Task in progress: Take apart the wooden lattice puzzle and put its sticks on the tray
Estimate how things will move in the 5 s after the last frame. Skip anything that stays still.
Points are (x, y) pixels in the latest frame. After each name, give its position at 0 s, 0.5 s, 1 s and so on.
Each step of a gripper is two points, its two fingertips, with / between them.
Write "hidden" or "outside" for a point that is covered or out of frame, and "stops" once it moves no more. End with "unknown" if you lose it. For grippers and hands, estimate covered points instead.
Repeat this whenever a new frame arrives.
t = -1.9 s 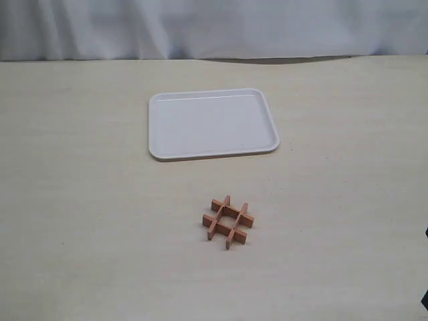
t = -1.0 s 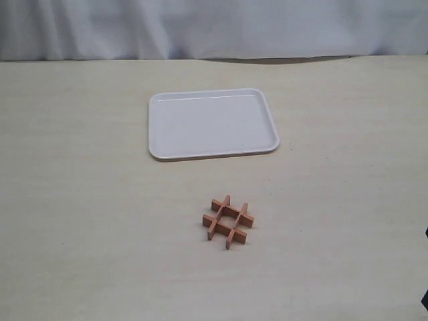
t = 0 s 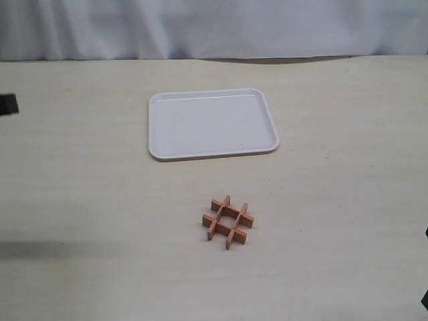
notched wooden stick: (219, 217) (219, 217) (219, 217) (219, 217) (219, 217) (222, 216) (226, 214) (228, 207) (227, 170) (198, 118) (184, 109)
notched wooden stick: (233, 213) (233, 213) (233, 213) (233, 213) (233, 213) (236, 213) (242, 215) stops
robot's left gripper: outside (72, 180)/(72, 180) (184, 239)/(184, 239) (186, 237)/(208, 254) (201, 225)/(225, 245) (205, 237)/(220, 250) (212, 230)/(217, 236) (214, 228)/(216, 231) (219, 193)/(222, 196) (178, 107)/(182, 108) (175, 128)/(181, 129)

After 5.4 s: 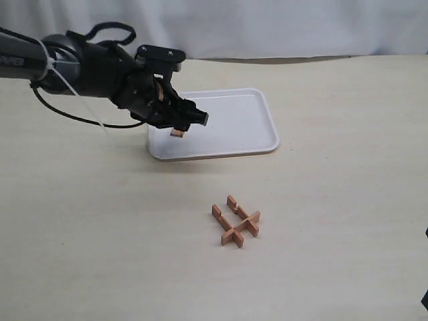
notched wooden stick: (241, 228) (241, 228) (241, 228) (241, 228) (241, 228) (241, 228) (245, 224) (245, 225) (250, 202) (248, 146) (218, 130)
robot's left gripper: (155, 118)/(186, 124) (170, 143)/(199, 168) (206, 209)/(234, 241) (211, 233)/(238, 262) (217, 227)/(244, 257) (215, 230)/(239, 261) (227, 242)/(230, 246) (232, 239)/(235, 242) (236, 225)/(239, 228) (230, 163)/(233, 166) (192, 131)/(196, 133)

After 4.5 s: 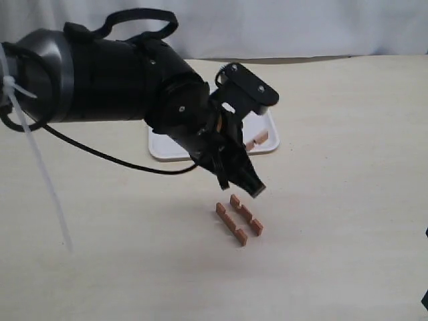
notched wooden stick: (248, 146) (218, 130) (203, 120) (206, 126) (205, 135) hidden hidden hidden hidden hidden hidden
robot's left gripper: (230, 163)/(233, 166) (192, 131)/(196, 133) (194, 137)/(197, 138) (193, 136)/(205, 140) (173, 122)/(203, 134) (219, 184)/(248, 213) (213, 203)/(249, 241) (215, 210)/(254, 249) (217, 206)/(263, 247) (215, 213)/(259, 254) (217, 216)/(251, 249)

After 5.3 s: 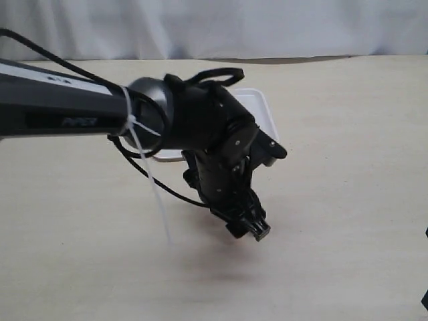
notched wooden stick: hidden (205, 135) (204, 135) (201, 135) (198, 136) (197, 136) hidden hidden hidden (197, 136) (197, 136)
robot's left gripper: (211, 199)/(245, 234) (230, 117)/(270, 140) (204, 94)/(241, 104) (198, 90)/(235, 98) (191, 89)/(237, 99) (180, 92)/(228, 114) (250, 176)/(293, 223) (235, 194)/(277, 236) (237, 201)/(270, 236) (249, 137)/(282, 174) (183, 89)/(220, 107)

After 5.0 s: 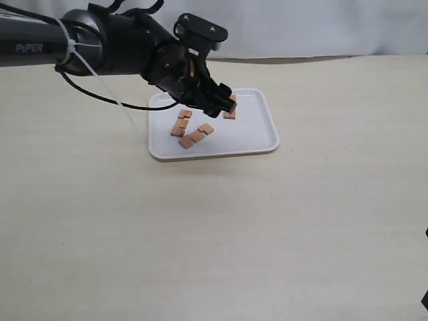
robot's left gripper: (183, 89)/(220, 107) (171, 94)/(217, 112) (142, 87)/(174, 101) (88, 162)/(88, 162) outside outside outside outside outside outside outside

